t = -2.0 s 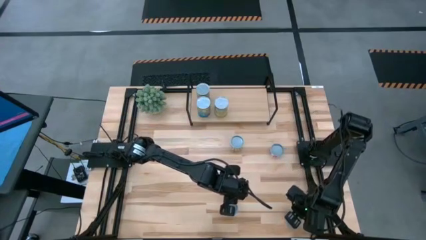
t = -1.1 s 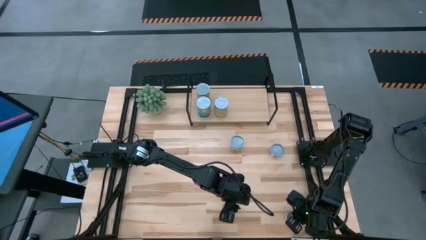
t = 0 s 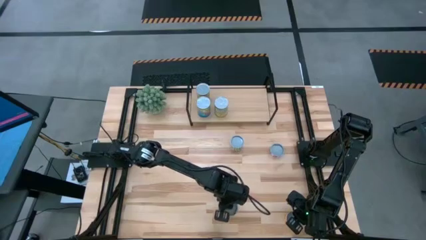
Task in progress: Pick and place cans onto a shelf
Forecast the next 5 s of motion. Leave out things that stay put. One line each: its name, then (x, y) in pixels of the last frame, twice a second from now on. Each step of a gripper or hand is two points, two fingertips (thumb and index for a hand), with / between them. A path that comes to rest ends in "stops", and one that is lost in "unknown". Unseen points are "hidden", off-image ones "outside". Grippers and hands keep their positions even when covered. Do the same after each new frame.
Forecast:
orange-labelled can: (232, 208) (232, 205) (232, 205) (235, 205) (238, 204) (242, 205) (243, 204) (245, 201) (247, 194) (242, 177) (238, 163)
robot's left gripper: (231, 205)/(231, 206) (230, 193)/(230, 193) (230, 196)/(230, 196) (231, 199)/(230, 202) (239, 192)/(237, 200) (240, 194)/(239, 202) (241, 194)/(240, 203) (240, 195)/(239, 203) (240, 198)/(240, 199) (233, 187)/(233, 187) (225, 161)/(225, 161)

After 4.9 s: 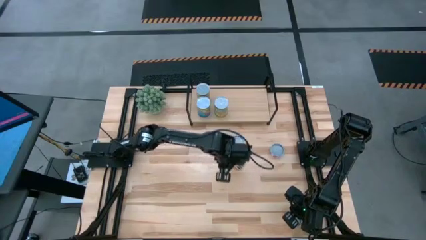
orange-labelled can: (238, 163) hidden hidden hidden hidden hidden (210, 155) stops
robot's left gripper: (229, 165)/(229, 165) (211, 156)/(211, 156) (207, 156)/(207, 156) (204, 155)/(204, 155) (204, 154)/(203, 156) (212, 164)/(212, 169) (206, 176)/(206, 183) (201, 177)/(201, 183) (197, 181)/(198, 187) (189, 172)/(190, 178) (191, 172)/(192, 177)

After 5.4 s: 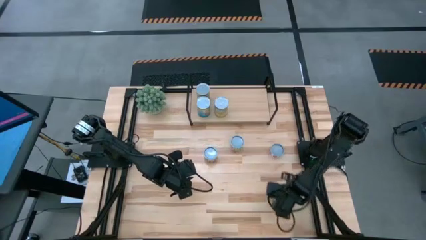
yellow-labelled can: hidden (254, 151) (251, 127) (250, 106) (256, 98) stops
human hand on the right: outside outside outside outside outside (293, 237)/(303, 229) (292, 237)/(302, 228) (292, 237)/(301, 220) (280, 234)/(285, 219) (280, 234)/(285, 217) (279, 235)/(289, 213)
robot's left gripper: (191, 170)/(193, 176) (192, 168)/(194, 174) (194, 161)/(197, 167) (196, 156)/(199, 161) stops
robot's right gripper: (279, 199)/(279, 198) (260, 165)/(260, 165) (252, 120)/(252, 120) (251, 99)/(251, 99) (258, 93)/(258, 92) (256, 93)/(257, 92) (255, 93)/(256, 91) (255, 93)/(256, 91) (252, 93)/(252, 91) (253, 91)/(254, 89) (257, 96)/(258, 89)

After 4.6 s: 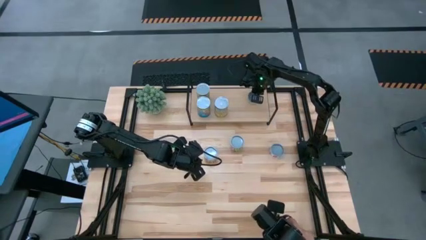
robot's right gripper: (254, 93)/(255, 90) (257, 94)/(259, 86) (257, 99)/(261, 92) (258, 129)/(261, 122) (281, 143)/(285, 137) (273, 153)/(276, 148) (272, 156)/(276, 151) (271, 154)/(274, 152) (270, 153)/(270, 153) (265, 154)/(265, 154) (250, 134)/(250, 134)

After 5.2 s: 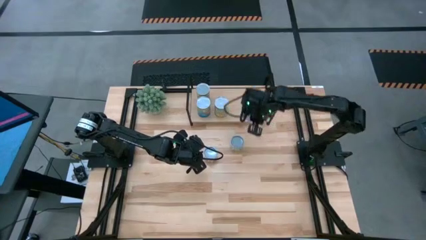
robot's left gripper: (199, 146)/(202, 151) (199, 146)/(202, 151) (199, 146)/(202, 151) (199, 146)/(202, 151) (199, 147)/(202, 151) (199, 147)/(202, 152) (199, 147)/(202, 152) (200, 147)/(203, 152) (200, 147)/(203, 152) (193, 154)/(196, 159) (193, 157)/(196, 163)
robot's right gripper: (251, 122)/(251, 121) (252, 121)/(252, 120) (254, 118)/(254, 118) (253, 113)/(253, 113) (254, 116)/(254, 115) (254, 115)/(255, 112) (257, 114)/(258, 111) (254, 108)/(255, 105) (242, 123)/(243, 121) (236, 135)/(236, 132) (236, 142)/(237, 133)

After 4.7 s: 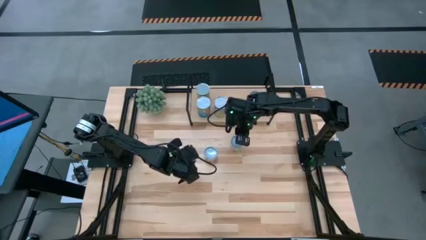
green-labelled can: (237, 143) (237, 143) (237, 143) (239, 140) (244, 118) (242, 98) (238, 89) (240, 94) (239, 96) stops
robot's right gripper: (236, 136)/(237, 131) (236, 141)/(238, 132) (235, 140)/(237, 134) (242, 137)/(242, 136) (242, 114)/(242, 114) (246, 88)/(247, 88) (241, 80)/(241, 79) (240, 85)/(240, 85) (242, 88)/(242, 88) stops

